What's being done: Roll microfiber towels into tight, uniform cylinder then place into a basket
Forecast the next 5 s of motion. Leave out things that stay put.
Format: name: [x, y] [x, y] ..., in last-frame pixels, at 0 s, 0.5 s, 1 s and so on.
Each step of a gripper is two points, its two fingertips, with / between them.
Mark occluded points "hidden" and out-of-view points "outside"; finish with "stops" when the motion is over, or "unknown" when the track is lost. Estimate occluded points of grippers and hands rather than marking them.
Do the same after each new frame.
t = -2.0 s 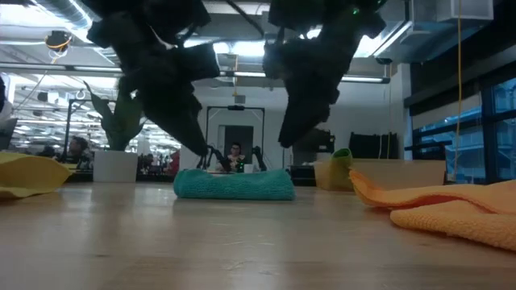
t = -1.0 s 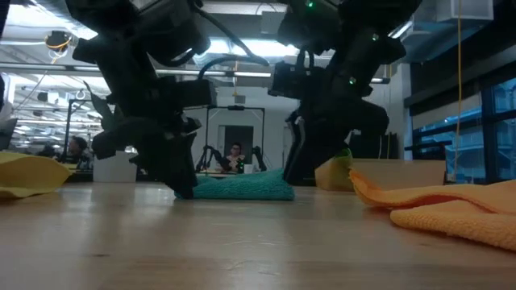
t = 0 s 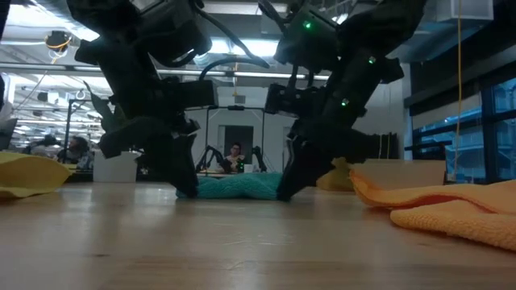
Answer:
teal microfiber towel: [232, 186] [231, 186] [225, 188] [225, 188] [224, 188] [227, 186] [234, 181] [248, 177] stops
robot's left gripper: [193, 197]/[192, 198] [188, 197]/[188, 197] [180, 194]/[180, 194] [180, 194]/[180, 194] [176, 195]/[176, 195] [177, 179]/[177, 179] [191, 170]/[191, 170] [213, 158]/[213, 158] [213, 155]/[213, 155] [214, 165]/[214, 165] [222, 161]/[222, 161]
robot's right gripper: [283, 204]/[283, 202] [276, 198]/[276, 198] [277, 194]/[277, 194] [279, 194]/[279, 194] [279, 193]/[279, 193] [283, 194]/[283, 194] [287, 171]/[287, 171] [283, 170]/[283, 170] [287, 155]/[287, 155] [289, 158]/[289, 159] [290, 160]/[290, 160]

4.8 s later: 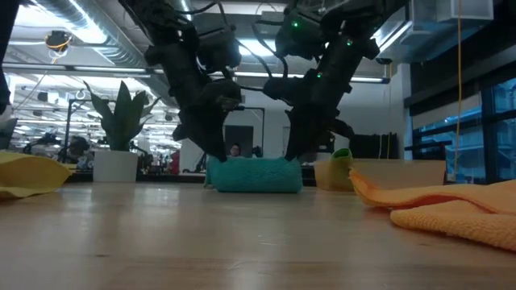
teal microfiber towel: [254, 175] [246, 176] [249, 176] [246, 176] [242, 175] [243, 173] [243, 174] [250, 176] [245, 176] stops
robot's left gripper: [223, 162]/[223, 162] [202, 165]/[202, 165] [194, 160]/[194, 160] [212, 158]/[212, 158] [173, 156]/[173, 156] [186, 154]/[186, 154] [194, 150]/[194, 150] [219, 152]/[219, 152] [214, 152]/[214, 152] [201, 163]/[201, 163] [200, 164]/[203, 162]
robot's right gripper: [289, 159]/[290, 159] [292, 158]/[293, 158] [309, 149]/[309, 149] [298, 153]/[298, 153] [311, 148]/[311, 149] [281, 132]/[281, 132] [302, 153]/[302, 153] [302, 153]/[303, 153] [296, 155]/[296, 155] [293, 156]/[294, 157] [288, 154]/[296, 158]

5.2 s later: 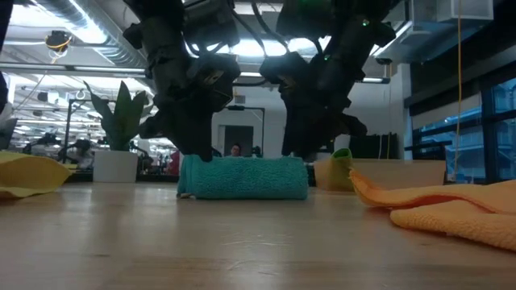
teal microfiber towel: [243, 178] [244, 187] [244, 187] [244, 187] [244, 187] [244, 187] [244, 187] [244, 187] [244, 187] [250, 188] [258, 183]
robot's left gripper: [201, 166]/[207, 161] [202, 162]/[208, 158] [202, 149]/[203, 146] [193, 150]/[190, 148] [188, 149]/[185, 146] [130, 160]/[125, 158] [86, 145]/[79, 144] [103, 115]/[99, 112] [119, 108]/[116, 105] [145, 112]/[144, 110] [147, 114]/[147, 112]
robot's right gripper: [285, 154]/[297, 161] [288, 161]/[298, 166] [300, 153]/[299, 160] [296, 161]/[291, 165] [291, 160]/[287, 163] [285, 138]/[278, 146] [298, 154]/[287, 159] [292, 190]/[278, 186] [286, 208]/[278, 201] [284, 207]/[283, 207] [295, 174]/[295, 175]

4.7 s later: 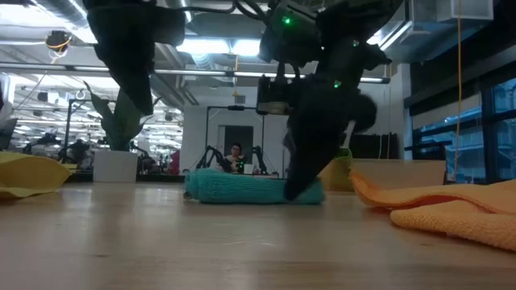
teal microfiber towel: [253, 188] [262, 179] [270, 172] [302, 182] [302, 182] stops
robot's left gripper: [149, 114]/[149, 113] [147, 114]/[146, 112] [149, 113]/[148, 110] [154, 111]/[153, 108] [162, 106]/[162, 103] [167, 101]/[167, 96] [160, 97]/[159, 91] stops
robot's right gripper: [291, 199]/[291, 199] [293, 163]/[294, 164] [285, 149]/[286, 150] [319, 183]/[320, 184] [317, 184]/[323, 188] [311, 174]/[326, 185] [306, 164]/[321, 173] [292, 107]/[299, 120] [295, 100]/[293, 113] [293, 139]/[290, 142] [301, 188]/[298, 184]

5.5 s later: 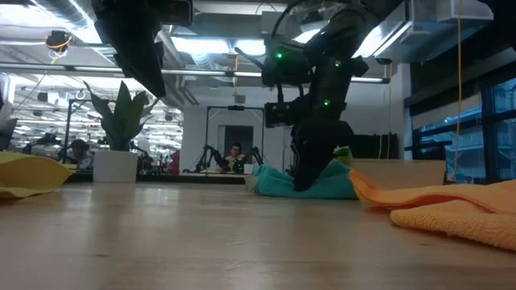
teal microfiber towel: [307, 182] [311, 181] [314, 175] [320, 149] [342, 138] [363, 127] [368, 136] [372, 151] hidden hidden hidden
robot's left gripper: [161, 95]/[160, 89] [161, 95]/[160, 89] [161, 95]/[160, 89] [161, 95]/[160, 89] [165, 95]/[163, 90] [196, 87]/[196, 84] [196, 87]/[196, 84] [201, 85]/[202, 84] stops
robot's right gripper: [306, 204]/[304, 201] [306, 205]/[306, 205] [306, 177]/[307, 177] [308, 141]/[308, 141] [339, 114]/[339, 114] [356, 125]/[357, 124] [355, 130]/[356, 130] [361, 157]/[362, 156] [355, 173]/[356, 173] [348, 177]/[357, 177] [346, 152]/[358, 151]

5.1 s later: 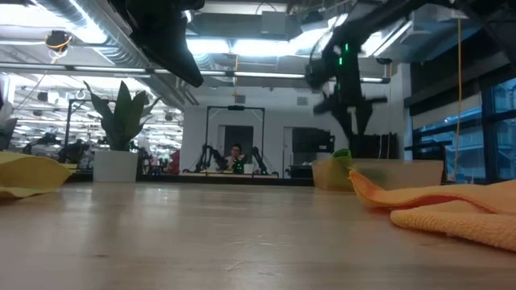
robot's left gripper: [200, 86]/[201, 84] [213, 80]/[214, 77] [276, 79]/[274, 75] [328, 131]/[329, 126] [333, 162]/[336, 158] [342, 173]/[347, 169] [349, 179]/[355, 175] [353, 187]/[359, 183] [347, 190]/[353, 187] [339, 202]/[345, 198] [348, 189]/[354, 184]
robot's right gripper: [349, 139]/[360, 137] [339, 71]/[349, 73] [368, 18]/[375, 30] outside/[395, 10] stops

